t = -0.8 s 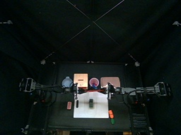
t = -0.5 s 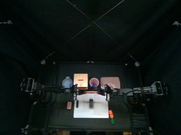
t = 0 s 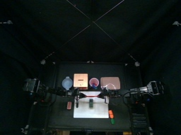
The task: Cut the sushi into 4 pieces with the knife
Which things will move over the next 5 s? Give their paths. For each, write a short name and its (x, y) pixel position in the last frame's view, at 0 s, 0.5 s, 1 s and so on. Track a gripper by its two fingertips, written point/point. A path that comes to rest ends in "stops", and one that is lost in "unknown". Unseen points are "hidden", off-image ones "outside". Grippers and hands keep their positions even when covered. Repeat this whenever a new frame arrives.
red knife: (92, 96) (91, 99) (91, 100) (92, 100) (92, 100) (91, 99) (91, 98) (91, 100) (91, 102) (91, 104) (91, 104)
left gripper: (87, 96)/(87, 97) (87, 98)/(87, 99) (87, 99)/(87, 100) (87, 100)/(87, 101) (87, 99)/(87, 100) (87, 98)/(87, 99) (87, 98)/(87, 99) (87, 100)/(87, 101) (87, 102)/(87, 103) (87, 104)/(87, 105) (87, 104)/(87, 105)
right gripper: (97, 96)/(97, 97) (96, 98)/(96, 99) (96, 99)/(96, 100) (96, 100)/(96, 101) (96, 99)/(96, 100) (96, 98)/(96, 99) (96, 97)/(96, 98) (96, 99)/(96, 101) (96, 102)/(97, 103) (96, 103)/(97, 104) (96, 103)/(96, 104)

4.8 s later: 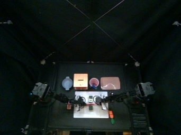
left gripper: (87, 104)/(87, 105) (87, 103)/(87, 104) (87, 101)/(87, 102) (87, 101)/(86, 102) (87, 103)/(86, 105) (87, 105)/(87, 106) (87, 107)/(87, 108) stops
right gripper: (96, 104)/(96, 105) (96, 102)/(96, 103) (96, 101)/(96, 102) (95, 101)/(96, 102) (95, 103)/(96, 104) (95, 105)/(96, 106) (95, 107)/(96, 108) (95, 106)/(95, 107) (95, 106)/(95, 107) stops

